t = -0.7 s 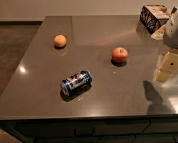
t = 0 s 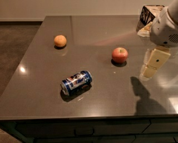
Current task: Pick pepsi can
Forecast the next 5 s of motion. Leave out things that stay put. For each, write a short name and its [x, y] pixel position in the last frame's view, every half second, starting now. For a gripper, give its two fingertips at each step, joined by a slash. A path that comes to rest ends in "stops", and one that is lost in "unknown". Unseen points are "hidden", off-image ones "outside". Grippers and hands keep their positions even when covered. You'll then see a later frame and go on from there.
blue pepsi can: [76, 83] [76, 83] [76, 83] [76, 83] [76, 83] [76, 83] [76, 84] [78, 80] [83, 69] [87, 57] [91, 46]
robot gripper: [143, 78]/[138, 34] [124, 77]/[114, 33] [110, 81]/[94, 40] [99, 89]/[78, 51] [93, 95]/[68, 59] [88, 97]/[66, 67] [81, 92]/[70, 76] [81, 88]/[73, 75] [86, 77]/[77, 63] [91, 66]/[81, 51] [95, 55]/[84, 40]

